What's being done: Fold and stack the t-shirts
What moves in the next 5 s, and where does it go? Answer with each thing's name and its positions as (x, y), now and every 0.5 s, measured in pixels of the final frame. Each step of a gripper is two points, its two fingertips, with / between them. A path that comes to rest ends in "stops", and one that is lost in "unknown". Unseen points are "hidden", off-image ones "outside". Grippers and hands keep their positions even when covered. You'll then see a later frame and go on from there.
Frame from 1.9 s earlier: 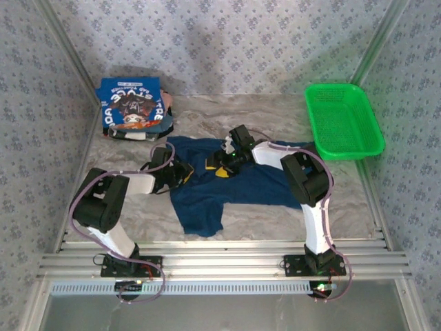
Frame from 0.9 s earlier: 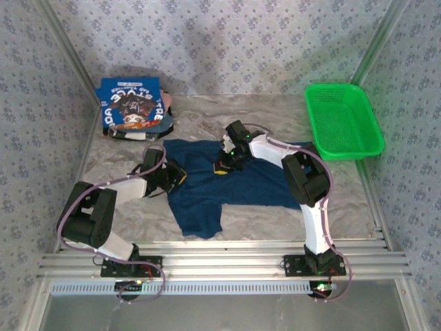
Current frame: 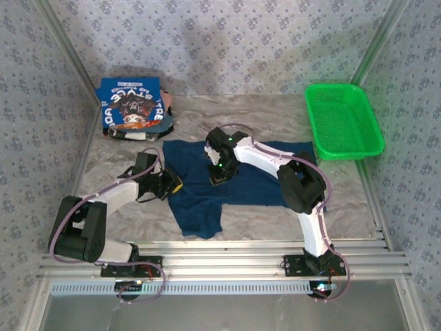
navy blue t-shirt: (236, 180) (236, 181) (236, 181) (236, 181) (234, 181) (229, 180) (225, 179) stops
robot's left gripper: (181, 185)/(181, 185) (179, 191)/(179, 191) (173, 188)/(180, 181) (176, 159)/(182, 153) (170, 161)/(176, 157) (165, 160)/(172, 156) (169, 154)/(177, 150) (180, 164)/(188, 160) (172, 175)/(181, 171) (170, 176)/(179, 171) (171, 164)/(181, 159)
robot's right gripper: (216, 183)/(217, 183) (217, 187)/(218, 186) (223, 193)/(229, 191) (240, 165)/(253, 165) (267, 175)/(283, 177) (287, 168)/(303, 174) (290, 163)/(301, 169) (294, 161)/(297, 162) (300, 164)/(300, 164) (306, 164)/(307, 164) (301, 161)/(313, 164)

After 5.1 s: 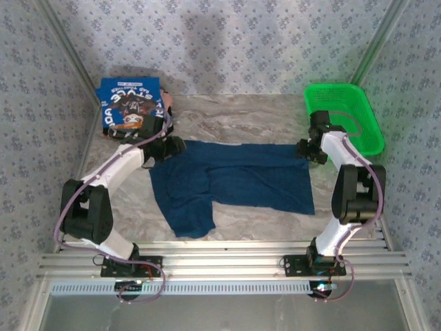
navy blue t-shirt: (225, 181) (225, 181) (226, 174) (229, 162) (229, 159) (229, 159) (229, 159) (230, 159) (229, 160) (226, 165) (225, 169)
robot's left gripper: (171, 153)/(182, 148) (184, 145)/(193, 141) (187, 146)/(193, 143) (191, 128)/(200, 123) (174, 169)/(186, 159) (181, 214)/(192, 204) (186, 220)/(197, 212) (190, 217)/(192, 215) (181, 211)/(181, 211) (166, 214)/(166, 214) (165, 218)/(165, 218)
robot's right gripper: (299, 156)/(314, 160) (273, 149)/(284, 154) (274, 147)/(285, 153) (271, 124)/(284, 133) (273, 134)/(290, 143) (277, 157)/(293, 169) (281, 157)/(297, 169) (286, 164)/(303, 176) (300, 186)/(314, 199) (305, 189)/(315, 198) (305, 189)/(314, 197)

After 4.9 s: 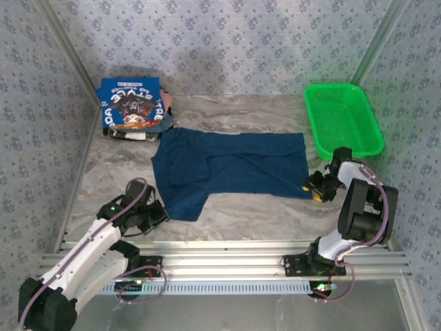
navy blue t-shirt: (225, 169) (225, 169) (225, 169) (225, 168) (225, 168) (227, 164) (228, 159) (229, 157) stops
robot's left gripper: (165, 218)/(165, 218) (165, 218)/(165, 218) (164, 217)/(164, 217) (163, 214)/(163, 214) (161, 204)/(161, 204) (165, 185)/(165, 185) (164, 163)/(164, 163) (165, 146)/(165, 146) (169, 136)/(169, 136) (171, 134)/(171, 134) (171, 129)/(171, 129)
robot's right gripper: (305, 189)/(314, 196) (304, 193)/(313, 201) (308, 199)/(311, 202) (310, 193)/(310, 193) (310, 195)/(311, 195) (309, 181)/(309, 181) (308, 163)/(309, 163) (308, 158)/(309, 158) (307, 157)/(307, 157) (303, 153)/(303, 153) (303, 151)/(303, 152)

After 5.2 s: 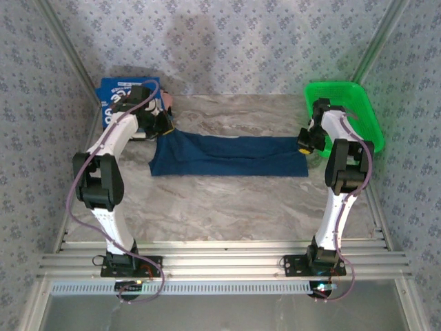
navy blue t-shirt: (227, 155) (228, 155) (228, 156) (228, 159) (228, 168) (230, 177) stops
robot's left gripper: (171, 129)/(171, 129) (164, 132)/(174, 124) (161, 153)/(170, 145) (174, 164)/(175, 163) (167, 177)/(168, 176) (157, 190)/(161, 187) (170, 192)/(177, 182) (174, 191)/(181, 182) (177, 188)/(182, 180) (181, 181)/(181, 181) (189, 161)/(189, 161)
robot's right gripper: (303, 151)/(303, 151) (293, 145)/(305, 149) (267, 143)/(281, 147) (265, 163)/(270, 165) (269, 173)/(275, 175) (264, 185)/(277, 187) (256, 170)/(277, 172) (255, 173)/(276, 173) stops

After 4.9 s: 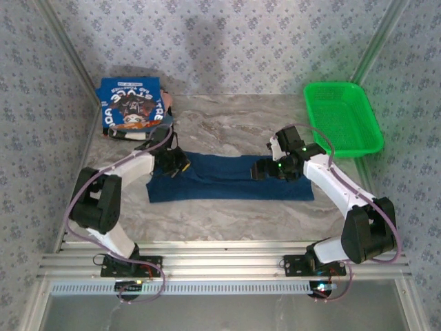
navy blue t-shirt: (229, 177) (227, 175) (227, 170) (227, 168) (227, 168) (234, 166) (244, 161) (233, 165) (227, 165) stops
robot's left gripper: (187, 165)/(187, 165) (198, 149)/(198, 149) (203, 146)/(203, 145) (201, 145)/(212, 138) (187, 153)/(195, 147) (181, 153)/(189, 148) (202, 124)/(209, 120) (208, 114)/(213, 108) (211, 112)/(219, 104) (210, 102)/(223, 94) (204, 216)/(216, 210)
robot's right gripper: (255, 175)/(276, 175) (255, 176)/(276, 176) (254, 176)/(275, 177) (248, 179)/(269, 179) (252, 176)/(272, 179) (268, 184)/(288, 188) (259, 198)/(278, 203) (223, 201)/(238, 214) (215, 199)/(230, 215) (251, 199)/(271, 203) (258, 203)/(274, 206)

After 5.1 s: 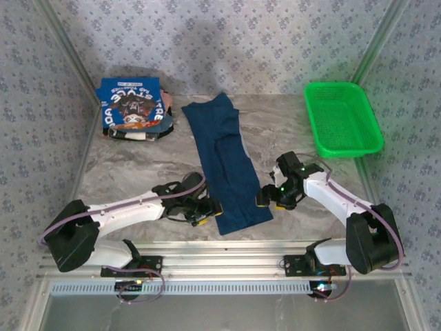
navy blue t-shirt: (227, 165) (227, 165) (227, 165) (227, 165) (226, 164) (225, 163) (223, 166) (220, 156) (218, 147) stops
robot's left gripper: (207, 219)/(219, 212) (217, 222)/(227, 216) (217, 228)/(226, 222) (219, 230)/(225, 227) (228, 225)/(230, 224) (225, 224)/(225, 224) (215, 226)/(215, 226) (202, 195)/(202, 195) (195, 167)/(195, 167) (198, 154)/(198, 154) (198, 156)/(198, 156)
robot's right gripper: (259, 204)/(275, 207) (260, 207)/(275, 211) (260, 208)/(275, 211) (261, 210)/(276, 213) (264, 213)/(274, 216) (265, 216)/(265, 216) (261, 224)/(262, 224) (250, 193)/(251, 193) (242, 161)/(242, 162) (243, 151)/(243, 152) (243, 154)/(243, 154)

